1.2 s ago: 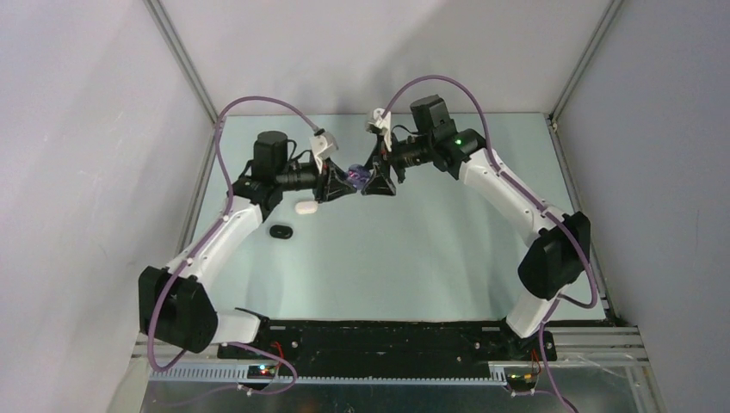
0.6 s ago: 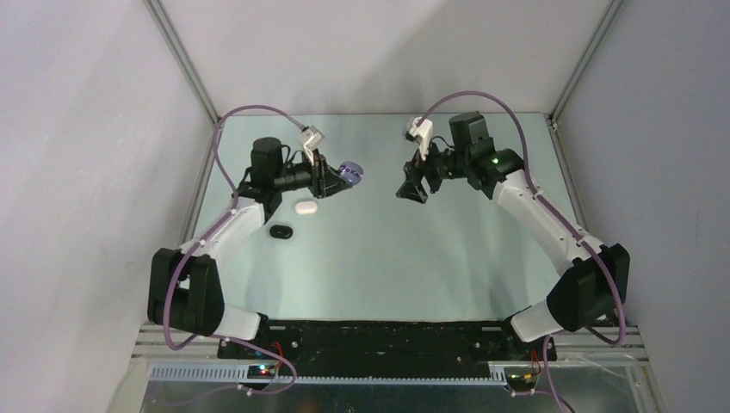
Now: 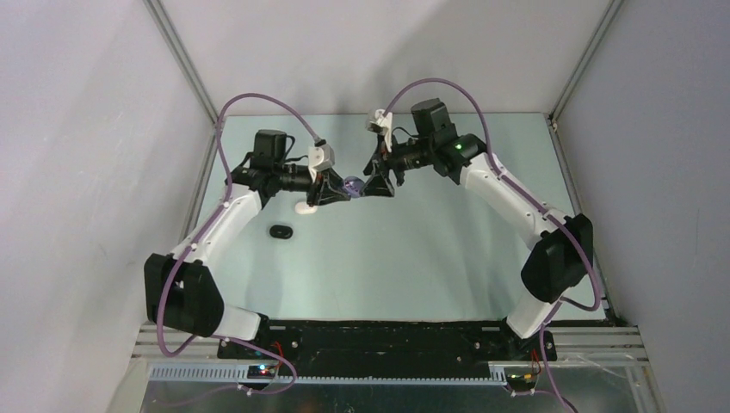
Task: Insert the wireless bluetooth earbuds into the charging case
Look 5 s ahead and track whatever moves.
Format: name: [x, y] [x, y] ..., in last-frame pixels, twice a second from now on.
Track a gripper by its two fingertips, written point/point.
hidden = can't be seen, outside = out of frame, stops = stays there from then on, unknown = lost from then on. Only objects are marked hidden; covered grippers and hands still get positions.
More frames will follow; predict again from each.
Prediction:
robot's right gripper: [361, 192]/[364, 173] [357, 188]/[362, 171] [360, 186]/[364, 165] [353, 198]/[354, 177] [352, 199]/[354, 178] [348, 196]/[352, 177] [347, 189]/[356, 171] [368, 179]/[372, 163] [361, 192]/[361, 187] stops

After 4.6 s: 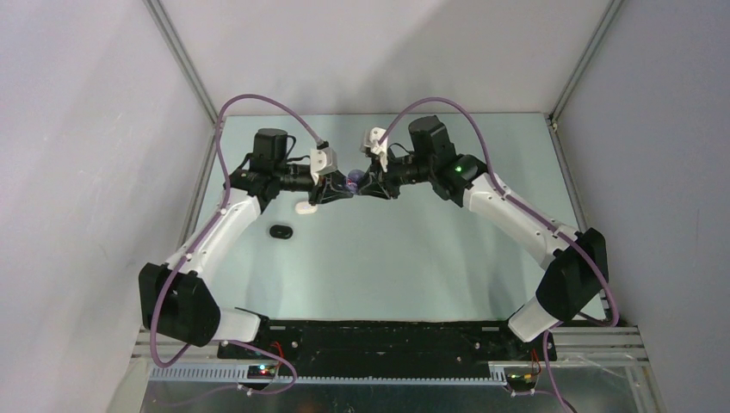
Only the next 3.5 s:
purple charging case: [355, 181] [355, 181] [355, 181] [356, 183] [356, 187] [356, 180] [363, 208] [361, 216]
robot's left gripper: [354, 186]/[354, 193] [353, 186]/[354, 193] [353, 186]/[354, 193] [353, 186]/[354, 193] [351, 193]/[351, 200] [354, 178]/[357, 183] [360, 214]/[363, 215] [333, 194]/[353, 199]
robot's right gripper: [357, 191]/[358, 186] [356, 190]/[357, 183] [355, 181]/[355, 181] [355, 186]/[355, 184] [369, 189]/[373, 159] [361, 202]/[368, 171] [414, 205]/[435, 184] [422, 190]/[447, 173]

